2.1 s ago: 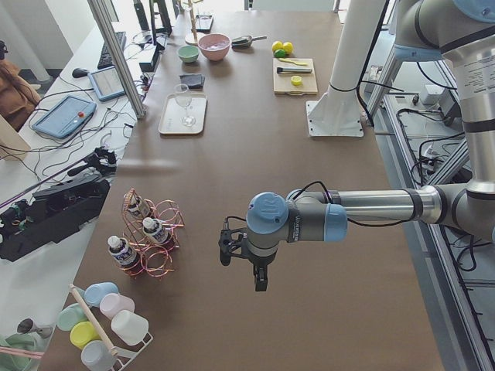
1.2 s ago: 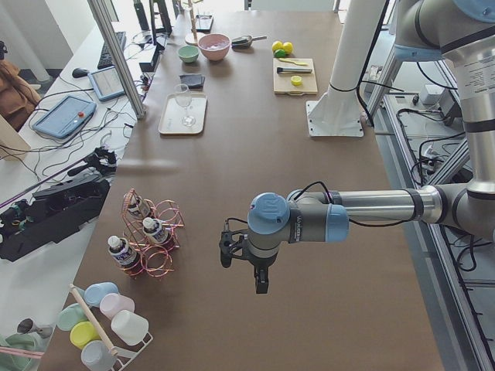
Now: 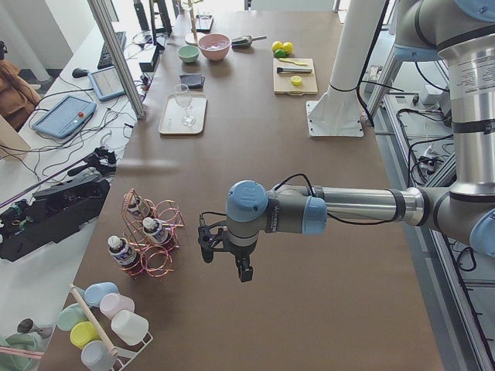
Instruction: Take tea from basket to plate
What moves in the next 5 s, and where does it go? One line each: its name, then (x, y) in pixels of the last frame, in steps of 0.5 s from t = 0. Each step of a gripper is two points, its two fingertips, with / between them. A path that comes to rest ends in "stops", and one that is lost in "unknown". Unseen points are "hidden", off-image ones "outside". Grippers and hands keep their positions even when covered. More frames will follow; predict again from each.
robot's left gripper: (242, 275)/(235, 246) (228, 255)/(210, 232) (197, 229)/(170, 217) (172, 214)/(142, 209) (161, 208)/(131, 203) (152, 209)/(123, 203) (152, 208)/(123, 202) (148, 208)/(120, 202) (146, 211)/(122, 206) stops

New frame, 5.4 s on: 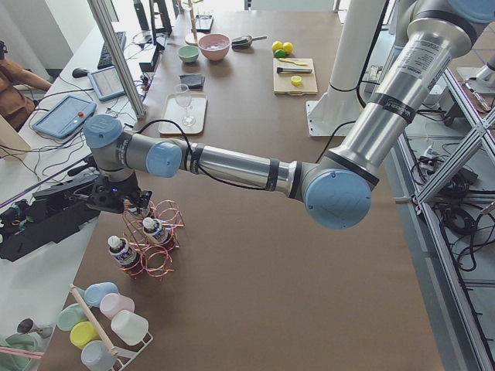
copper wire basket: (152, 236) (155, 235) (172, 219) (196, 194) (219, 163) (234, 137) (242, 122) (249, 110) stops
tea bottle with white cap: (139, 209) (143, 209) (159, 194) (180, 172) (204, 142) (222, 117) (231, 103) (238, 93) (241, 91) stops
tea bottle with white cap: (159, 234) (161, 233) (179, 215) (204, 188) (228, 158) (244, 134) (252, 120) (259, 107) (262, 100) stops
tea bottle with white cap: (125, 256) (127, 254) (147, 236) (176, 211) (203, 178) (221, 150) (231, 133) (239, 120) (244, 116) stops
robot's left gripper: (141, 212)/(124, 209) (135, 210)/(128, 208) (143, 190)/(136, 189) (174, 157)/(167, 157) (207, 126)/(201, 126) (249, 100)/(243, 100) (257, 83)/(252, 83) (255, 76)/(250, 76) (252, 72)/(247, 73) (248, 75)/(244, 76) (248, 75)/(244, 76)
robot's right gripper: (247, 8)/(247, 1) (247, 8)/(247, 1) (246, 7)/(246, 1) (241, 7)/(239, 3) (237, 21)/(230, 20) (232, 31)/(221, 33) (226, 37)/(212, 38) (218, 48)/(202, 46) (221, 50)/(204, 46) (220, 53)/(203, 46) (225, 55)/(208, 49)

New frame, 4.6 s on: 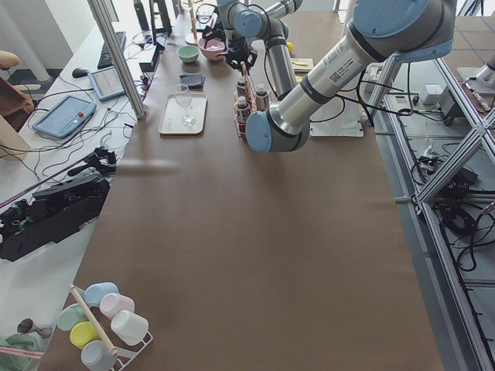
tea bottle with white cap: (242, 94) (242, 94) (243, 94) (243, 94) (243, 94) (243, 94) (242, 93) (239, 87) (230, 79) (215, 69) (200, 59)
robot's right gripper: (221, 54)/(204, 47) (230, 56)/(212, 51) (246, 65)/(228, 64) (253, 72)/(236, 73) (252, 76)/(236, 76) (250, 79)/(236, 78) (246, 81)/(237, 81) (242, 78)/(235, 77) (234, 63)/(227, 63) (225, 48)/(219, 48) (204, 35)/(198, 34)

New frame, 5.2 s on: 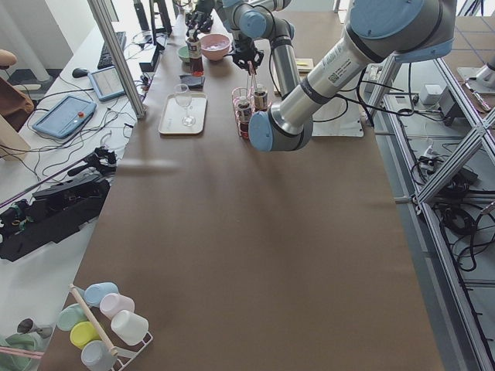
copper wire basket: (251, 107) (248, 105) (245, 102) (233, 116) (215, 139) (198, 161) (181, 182) (164, 200) (149, 217) (153, 219) (157, 220)
tea bottle with white cap: (195, 56) (189, 66) (183, 76) hidden hidden hidden (186, 89) stops
tea bottle with white cap: (261, 103) (257, 101) (254, 100) (242, 113) (225, 135) (207, 158) (188, 179) (172, 197) (156, 213) (160, 216) (164, 219)
tea bottle with white cap: (244, 117) (240, 116) (235, 114) (221, 127) (201, 150) (180, 175) (160, 198) (141, 216) (122, 233) (129, 237) (135, 241)
robot's left gripper: (255, 75)/(250, 76) (255, 75)/(250, 76) (251, 72)/(247, 72) (240, 73)/(235, 74) (218, 99)/(212, 100) (191, 128)/(185, 128) (162, 159)/(156, 158) (138, 179)/(132, 178) (132, 188)/(125, 187) (134, 197)/(125, 196) (141, 195)/(114, 192)
robot's right gripper: (193, 36)/(188, 34) (175, 47)/(170, 44) (175, 61)/(170, 58) (178, 68)/(174, 65) (181, 72)/(177, 69) (182, 73)/(178, 70) (186, 73)/(177, 67) (188, 71)/(177, 64) (187, 59)/(175, 54) (192, 50)/(181, 47) (198, 39)/(190, 39)

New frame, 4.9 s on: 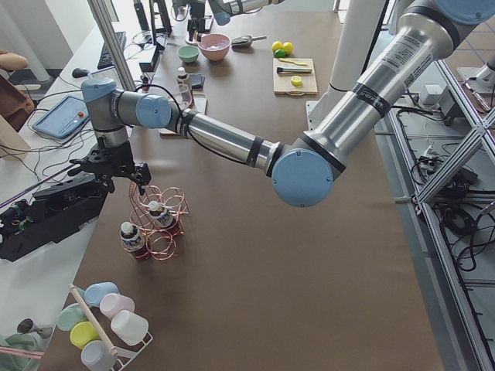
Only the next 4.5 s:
robot's left gripper: (141, 195)/(116, 193) (146, 186)/(119, 181) (199, 193)/(177, 180) (226, 211)/(214, 190) (235, 224)/(227, 202) (236, 246)/(233, 222) (233, 233)/(232, 210) (235, 230)/(235, 207) (239, 231)/(238, 208) (239, 232)/(239, 209)
robot's right gripper: (197, 41)/(189, 41) (206, 31)/(200, 30) (219, 22)/(216, 18) (233, 17)/(230, 11) (242, 14)/(240, 7) (244, 13)/(242, 6) stops

